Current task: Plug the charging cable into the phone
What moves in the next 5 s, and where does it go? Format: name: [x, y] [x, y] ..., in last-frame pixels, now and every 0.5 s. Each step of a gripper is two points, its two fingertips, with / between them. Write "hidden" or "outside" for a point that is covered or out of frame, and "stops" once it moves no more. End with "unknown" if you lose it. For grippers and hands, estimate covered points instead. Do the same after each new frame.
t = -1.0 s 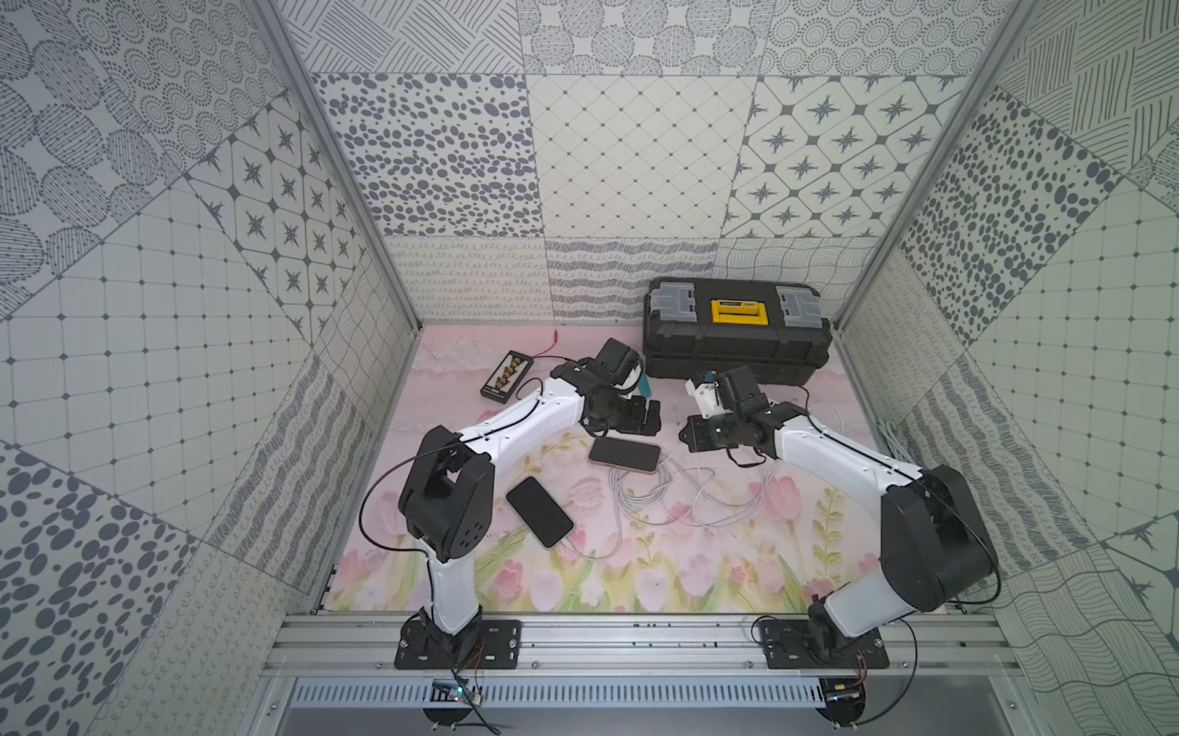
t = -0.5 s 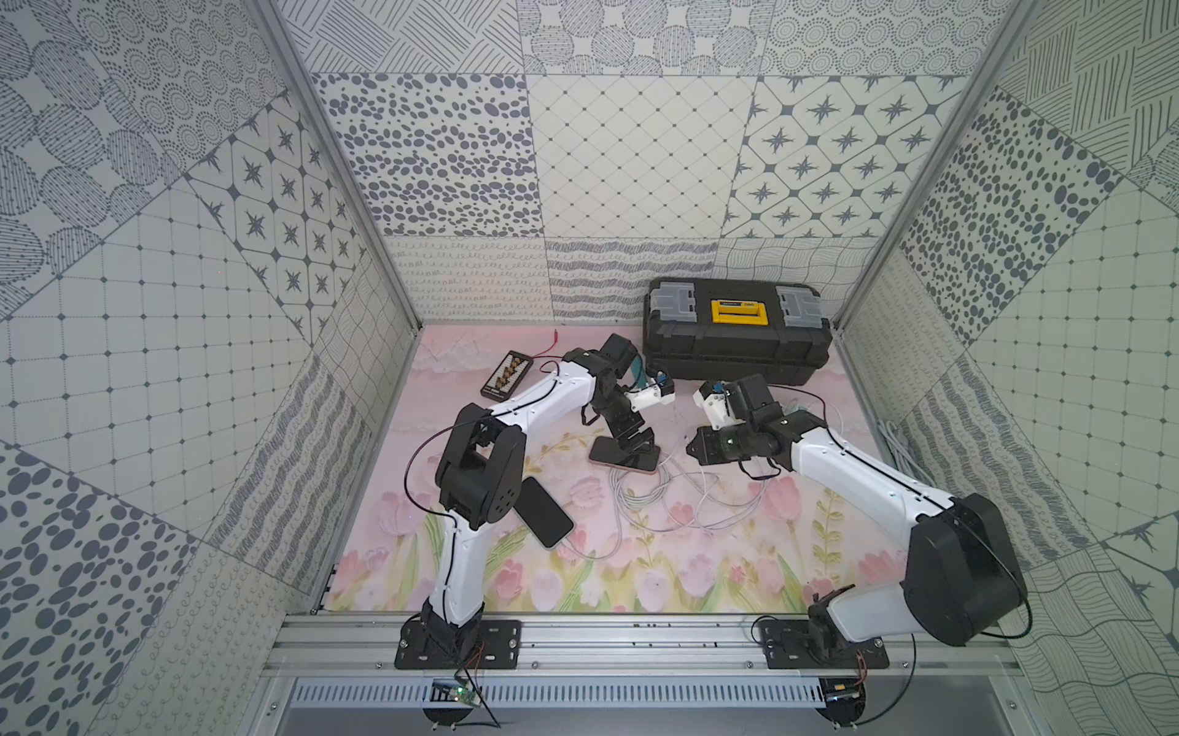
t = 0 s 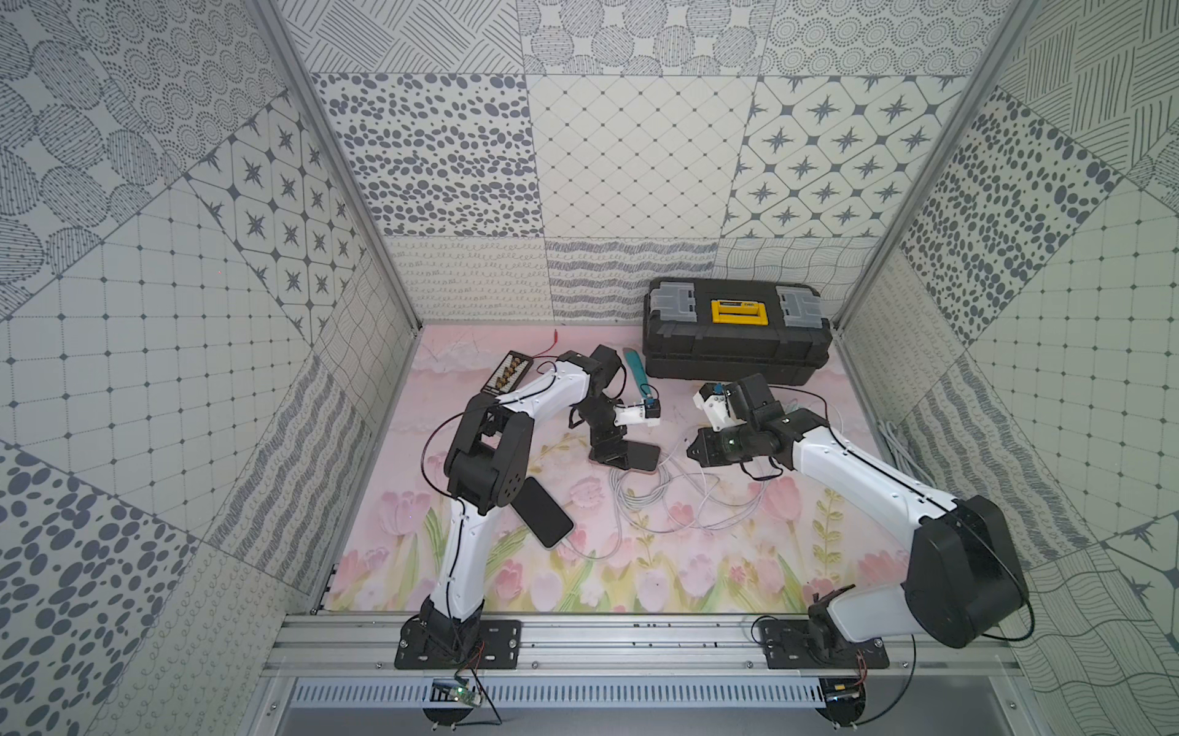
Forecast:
black phone with pink edge: [625, 453] [624, 453] [622, 453] [622, 452] [624, 435] [606, 410] [582, 462] stops
robot's left gripper: [627, 436]/[629, 469] [635, 446]/[630, 480] [645, 449]/[640, 477] [640, 450]/[635, 478] [640, 419]/[646, 448] [603, 397]/[633, 397] [565, 471]/[587, 440] stops
robot's right gripper: [688, 453]/[691, 453] [687, 454]/[690, 454] [688, 454]/[690, 454] [688, 454]/[690, 454] [690, 451]/[693, 451] [688, 458]/[690, 458] [644, 516]/[646, 515] [619, 523]/[621, 521] [619, 509]/[621, 508] [614, 505]/[616, 504] [614, 500]/[616, 499]

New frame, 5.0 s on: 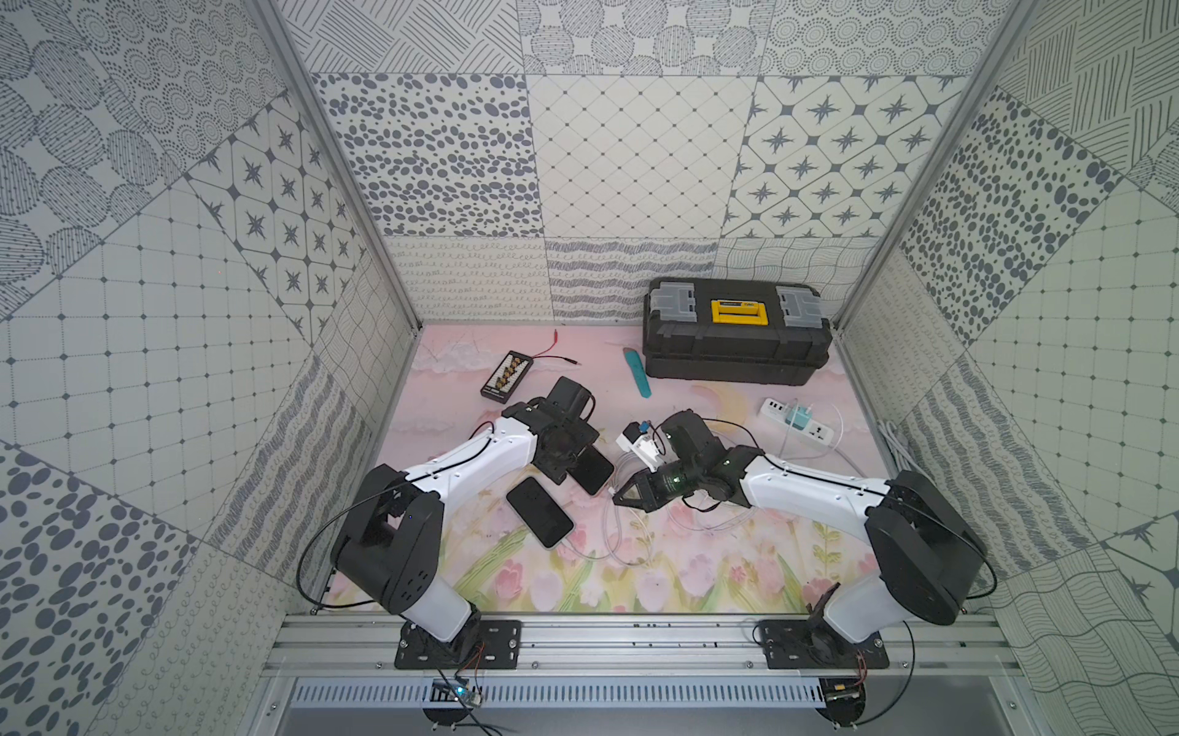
robot's right gripper: [614, 500]/[616, 499] [614, 499]/[615, 498] [614, 498]/[616, 497] [614, 496]/[615, 496] [616, 492]/[618, 492] [616, 490]/[618, 490] [614, 489]/[615, 489] [610, 482]/[618, 480] [632, 473]/[649, 468] [640, 476]/[657, 470] [652, 463]/[678, 456]

